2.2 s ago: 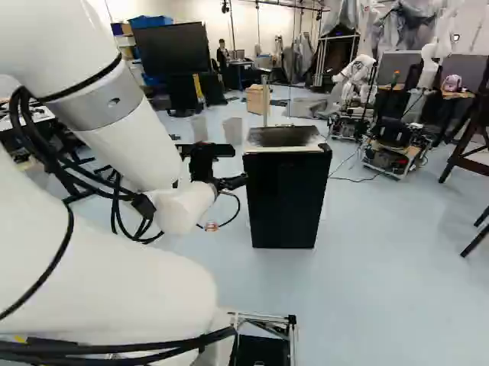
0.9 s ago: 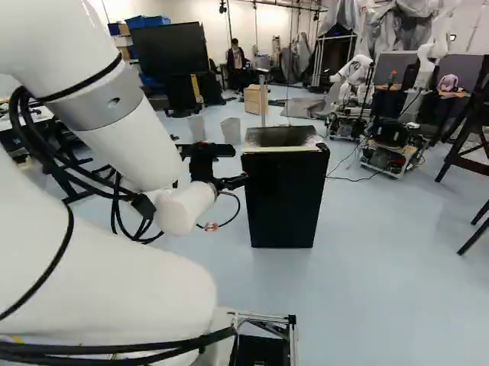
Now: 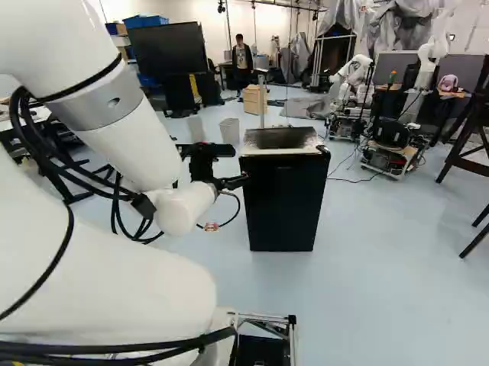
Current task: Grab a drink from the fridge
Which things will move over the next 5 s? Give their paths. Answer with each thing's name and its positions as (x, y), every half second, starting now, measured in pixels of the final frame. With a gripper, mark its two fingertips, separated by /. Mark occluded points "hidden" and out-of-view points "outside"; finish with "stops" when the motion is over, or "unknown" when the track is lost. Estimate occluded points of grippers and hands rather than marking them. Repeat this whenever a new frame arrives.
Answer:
robot's right gripper: (211, 173)/(245, 174) (211, 173)/(245, 174) (211, 173)/(245, 174) (208, 171)/(241, 171) (206, 167)/(238, 169) (207, 168)/(238, 173) (211, 169)/(240, 176) (218, 168)/(244, 177) (223, 164)/(246, 175) (226, 162)/(246, 176) (234, 163)/(250, 180)

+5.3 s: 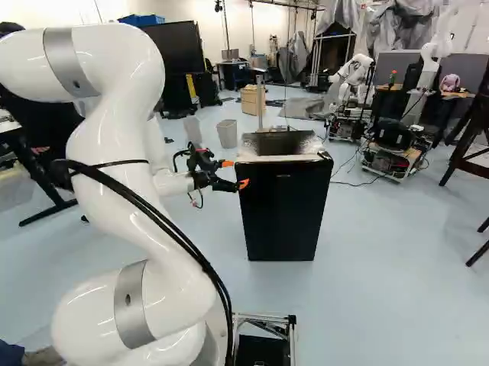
black mini fridge door: (283, 209) (283, 209) (283, 209) (283, 209) (283, 209) (283, 211) (284, 214) (284, 218) (286, 221) (290, 225) (294, 228)
robot's right gripper: (235, 165)/(250, 182) (235, 170)/(250, 187) (234, 169)/(248, 185) (234, 169)/(248, 185) (236, 169)/(250, 185) (239, 169)/(253, 186) (244, 173)/(258, 190) (244, 177)/(259, 194) (249, 184)/(264, 203) (258, 192)/(273, 213) (271, 201)/(283, 226)

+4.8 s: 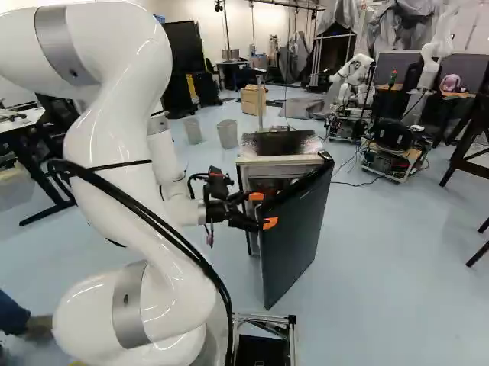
black mini fridge door: (293, 227) (299, 230) (307, 235) (319, 241) (331, 245) (341, 246) (349, 246) stops
robot's right gripper: (266, 198)/(279, 222) (281, 206)/(292, 234) (299, 213)/(305, 245) (321, 220)/(320, 257) (344, 218)/(338, 257) (365, 218)/(354, 257) (379, 219)/(366, 258) (366, 209)/(369, 248) (345, 200)/(361, 234) (321, 192)/(346, 219) (303, 184)/(331, 204)

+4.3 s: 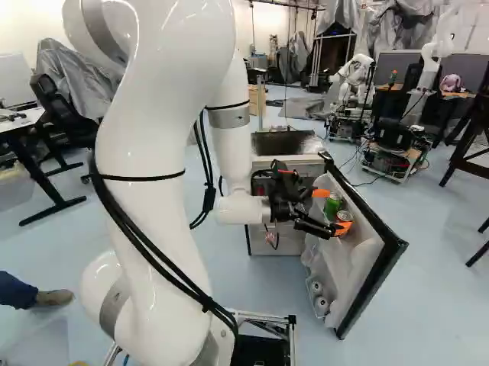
robot's right gripper: (332, 196)/(353, 227) (312, 186)/(339, 209) (294, 184)/(322, 200) (276, 186)/(305, 197) (261, 189)/(289, 196) (259, 191)/(286, 197) (261, 193)/(288, 199) (263, 195)/(288, 200) (265, 198)/(289, 203) (268, 199)/(291, 204) (269, 199)/(292, 204)

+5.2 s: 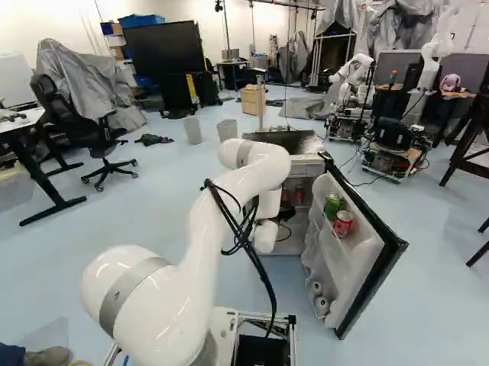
robot's right gripper: (270, 199)/(292, 204) (272, 196)/(294, 200) (272, 194)/(294, 197) (276, 193)/(298, 197) (282, 194)/(304, 198) (280, 193)/(302, 197) (279, 193)/(300, 196) stops

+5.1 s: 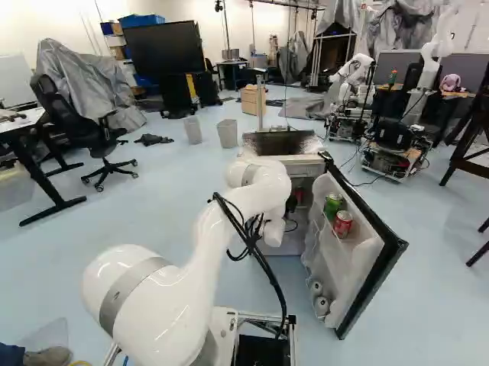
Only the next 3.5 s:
robot's right gripper: (280, 190)/(296, 193) (284, 190)/(293, 191) (285, 190)/(293, 191) (285, 188)/(293, 190) (284, 192)/(292, 193) (281, 192)/(290, 194) (276, 192)/(285, 194) (271, 191)/(281, 193)

